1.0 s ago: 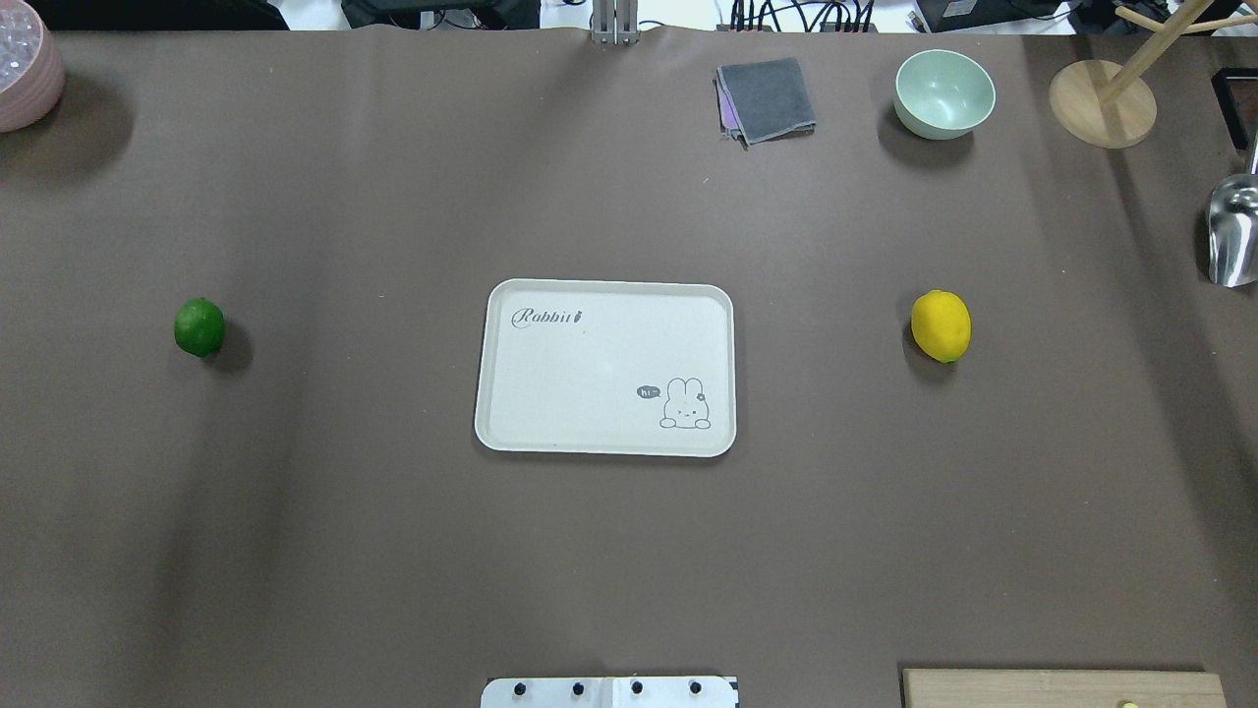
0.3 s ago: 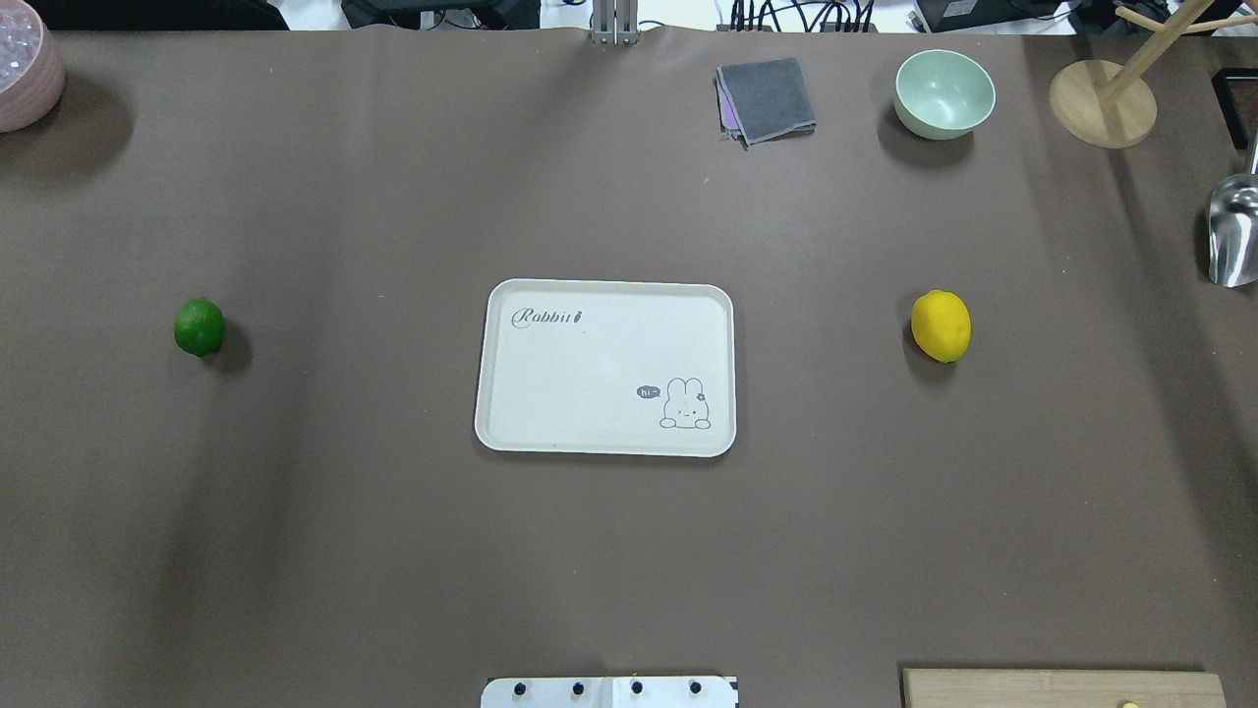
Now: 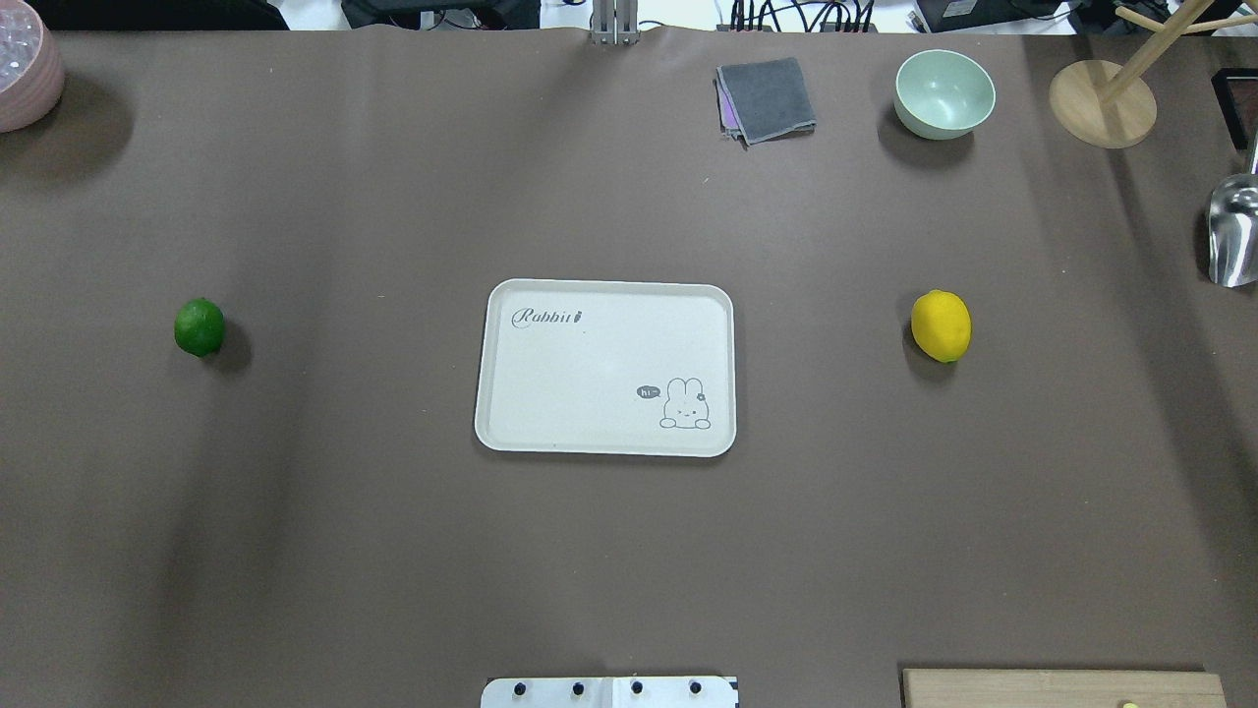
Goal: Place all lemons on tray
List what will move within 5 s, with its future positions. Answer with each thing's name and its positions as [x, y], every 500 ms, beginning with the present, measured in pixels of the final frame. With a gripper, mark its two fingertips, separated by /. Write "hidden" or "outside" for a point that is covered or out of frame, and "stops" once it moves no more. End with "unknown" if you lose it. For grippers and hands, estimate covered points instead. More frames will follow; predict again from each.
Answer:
green lime: [199, 326] [199, 326] [199, 326] [199, 326] [199, 326] [199, 326] [199, 326] [199, 326] [199, 326] [196, 319] [222, 290]
yellow lemon: [941, 326] [941, 326] [941, 326] [941, 326] [941, 326] [941, 326] [941, 326] [941, 326] [941, 326] [905, 305] [836, 300]
robot's left gripper: outside outside outside outside outside [97, 258]/[171, 256] [128, 297]/[200, 298] [148, 307]/[218, 308] [158, 329]/[227, 331] [188, 337]/[230, 337] [191, 302]/[227, 300]
robot's right gripper: outside outside [1206, 233]/outside [1073, 229]/[1150, 237] [976, 271]/[1046, 271] [939, 293]/[1006, 290] [919, 309]/[984, 305] [914, 320]/[977, 314] [917, 325]/[964, 321] [895, 306]/[940, 306] [812, 284]/[859, 290]

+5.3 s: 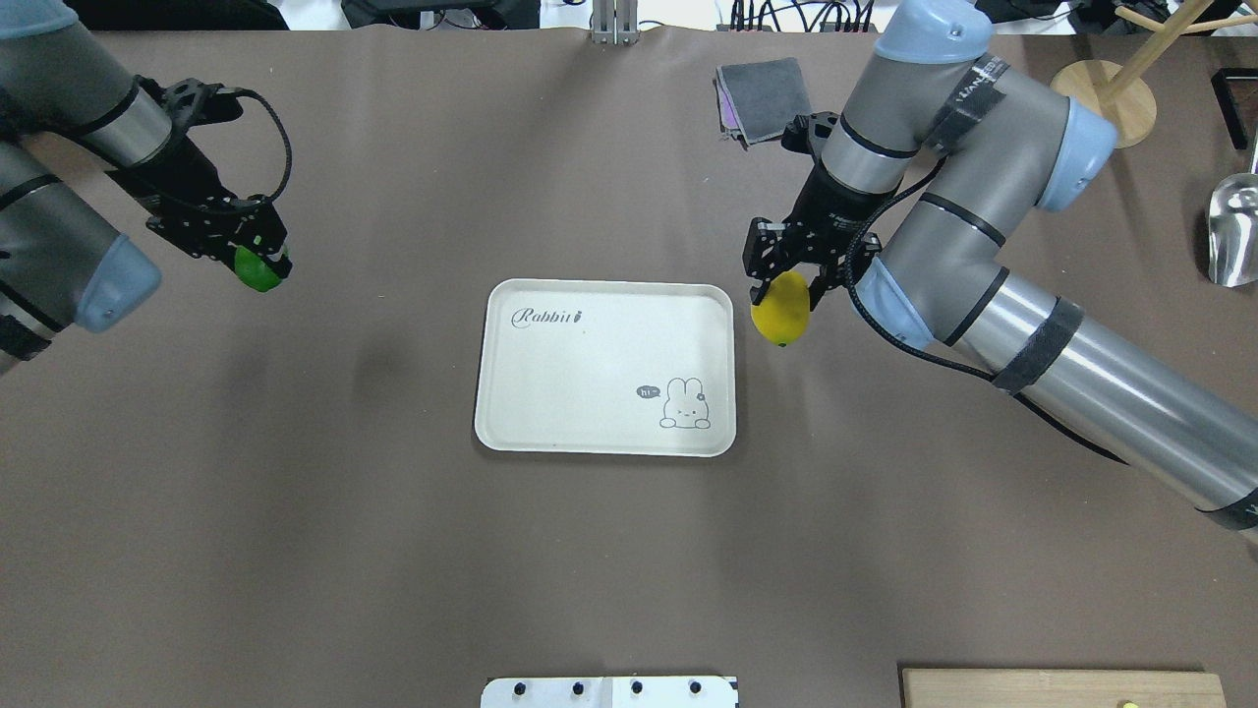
green lime: [255, 262] [406, 294] [501, 329] [518, 337] [536, 345] [546, 350] stops
yellow lemon: [780, 309] [732, 332] [707, 340] stops
robot's left gripper: [253, 275]/[288, 274] [406, 308]/[438, 312] [494, 338]/[526, 341] [527, 349]/[560, 352] [480, 328]/[542, 330] [291, 240]/[352, 239] [35, 176]/[109, 194] outside outside outside outside
robot's right gripper: [758, 302]/[805, 306] [704, 327]/[750, 327] [682, 335]/[728, 333] [676, 327]/[743, 326] [706, 267]/[773, 273] [803, 251]/[867, 255] [942, 276]/[1006, 281] [1088, 275]/[1153, 278] [1203, 259]/outside outside outside

